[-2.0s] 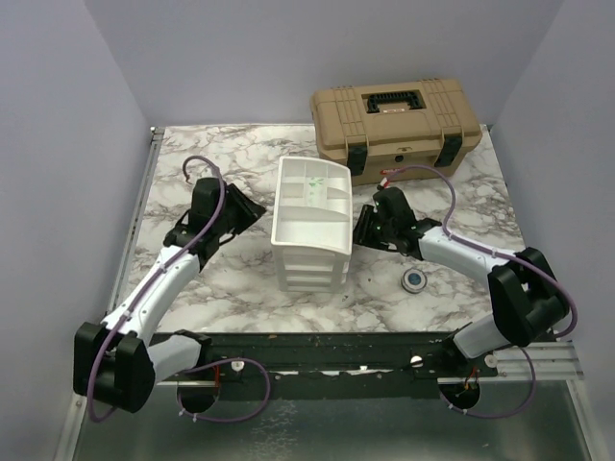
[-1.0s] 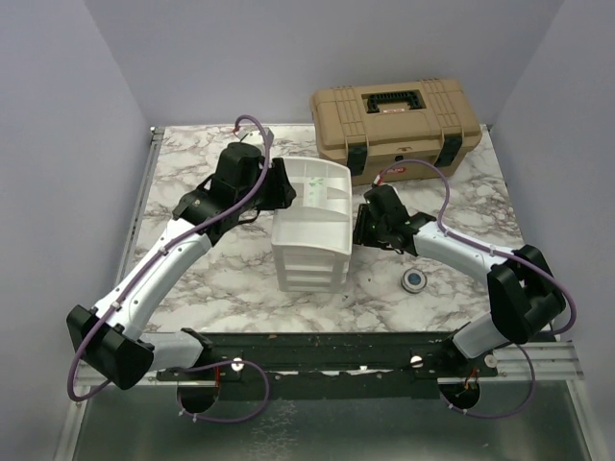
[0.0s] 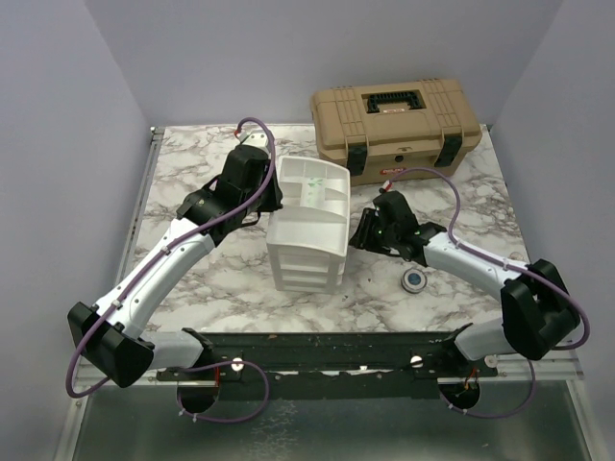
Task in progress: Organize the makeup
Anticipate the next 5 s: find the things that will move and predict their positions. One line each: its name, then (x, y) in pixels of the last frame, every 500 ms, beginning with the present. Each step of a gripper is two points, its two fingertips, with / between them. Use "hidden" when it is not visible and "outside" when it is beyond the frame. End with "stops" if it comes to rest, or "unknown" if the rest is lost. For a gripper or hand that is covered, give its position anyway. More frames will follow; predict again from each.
clear plastic drawer: hidden hidden (332, 249) (341, 250) (347, 250) stops
robot's left gripper: (276, 194)/(280, 194) (277, 194)/(279, 194) (275, 193)/(277, 193) (273, 193)/(276, 193) (270, 193)/(273, 194) (256, 193)/(276, 193) (242, 189)/(271, 188) stops
robot's right gripper: (351, 242)/(362, 244) (348, 248)/(359, 251) (360, 248)/(370, 250) (371, 248)/(381, 250) (374, 248)/(388, 250) (393, 226)/(423, 232) (507, 215)/(539, 239) (512, 232)/(533, 262) (504, 239)/(520, 265) (506, 247)/(519, 268) (511, 253)/(521, 267)

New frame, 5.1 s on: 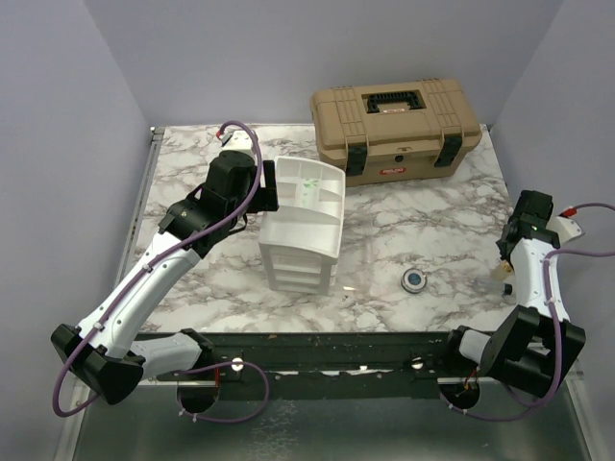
beige bottle with gold cap: (504, 268) (504, 268) (471, 229) (404, 222) (368, 234) (352, 258) (350, 261) (352, 263) (351, 266) (357, 265) (359, 265)
robot's left gripper: (244, 190)/(274, 190) (244, 190)/(274, 190) (245, 190)/(275, 191) (249, 196)/(278, 197) (251, 197)/(279, 198) stops
robot's right gripper: (512, 254)/(521, 267) (515, 254)/(523, 264) (484, 220)/(492, 230) (416, 205)/(422, 210) (373, 224)/(380, 225) (351, 248)/(359, 248) (350, 240)/(359, 241) (349, 241)/(358, 242) (342, 246)/(355, 246) (364, 215)/(392, 217) (436, 226)/(459, 252)

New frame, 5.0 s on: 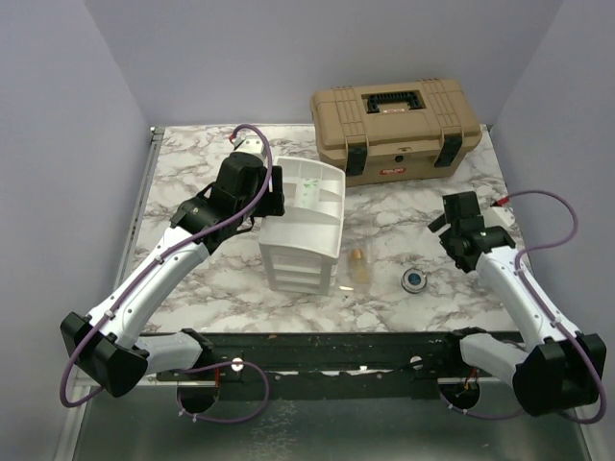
small clear bottle with black cap: (493, 286) hidden hidden hidden hidden (461, 259) (436, 251) (426, 252) (428, 249) (412, 235) (386, 229)
robot's right gripper: (441, 230)/(463, 257) (475, 245)/(488, 276) (481, 261)/(489, 291) (477, 272)/(482, 289) (474, 273)/(478, 284) (451, 253)/(458, 263) (422, 245)/(431, 253) (415, 251)/(430, 257) (421, 247)/(437, 253) (415, 234)/(426, 238) (380, 236)/(389, 238)

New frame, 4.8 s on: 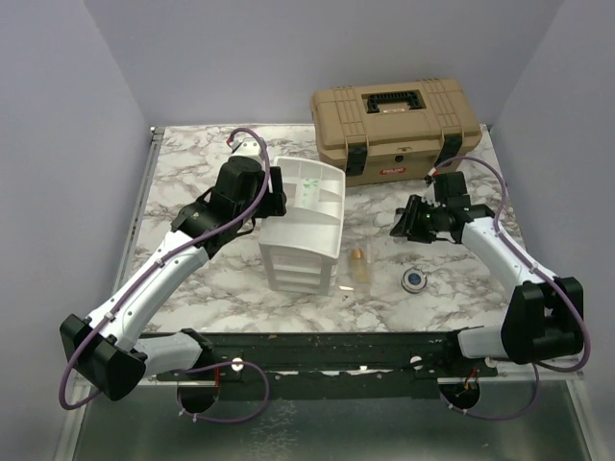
small clear bottle with black cap: (399, 226) (367, 233) (346, 238) hidden hidden hidden hidden hidden hidden hidden hidden
robot's right gripper: (393, 234)/(403, 237) (362, 243)/(371, 244) (343, 252)/(352, 252) (343, 261)/(354, 261) (340, 263)/(354, 263) (341, 248)/(358, 247) (375, 245)/(403, 251) (405, 262)/(434, 278) (400, 267)/(429, 284) (401, 272)/(424, 289) (403, 272)/(421, 286)

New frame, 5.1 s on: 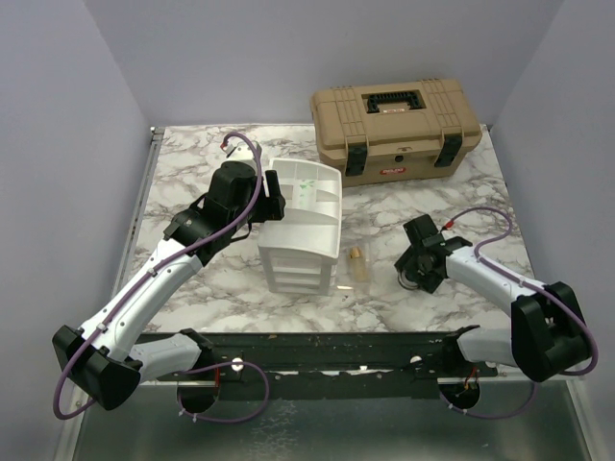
round compact with blue center: (409, 278) (403, 273) (406, 270) (401, 264) (383, 254) (362, 250) (354, 261) (354, 264) (354, 265) (353, 265) (348, 268)
robot's right gripper: (403, 271)/(420, 285) (395, 267)/(415, 279) (400, 267)/(421, 276) (395, 258)/(416, 265) (373, 248)/(392, 254) (354, 244)/(373, 247) (344, 262)/(364, 260) stops

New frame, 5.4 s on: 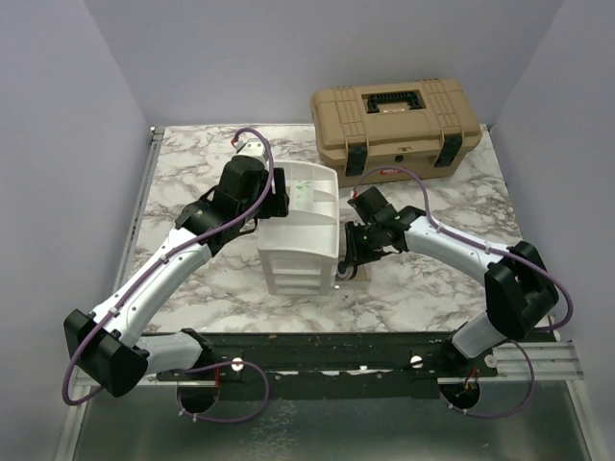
robot's left gripper: (263, 199)/(288, 200) (263, 199)/(288, 200) (263, 199)/(288, 200) (263, 199)/(288, 200) (265, 199)/(288, 200) (269, 198)/(292, 199) (270, 198)/(293, 198) (270, 199)/(292, 199) (270, 200)/(292, 199) (251, 196)/(285, 194) (188, 193)/(226, 176)
robot's right gripper: (347, 264)/(354, 263) (336, 264)/(352, 264) (353, 239)/(379, 243) (382, 250)/(400, 262) (354, 256)/(366, 266) (333, 258)/(346, 265) (339, 256)/(357, 263) (351, 258)/(366, 265) (335, 263)/(350, 271) (373, 237)/(397, 248) (405, 190)/(441, 198)

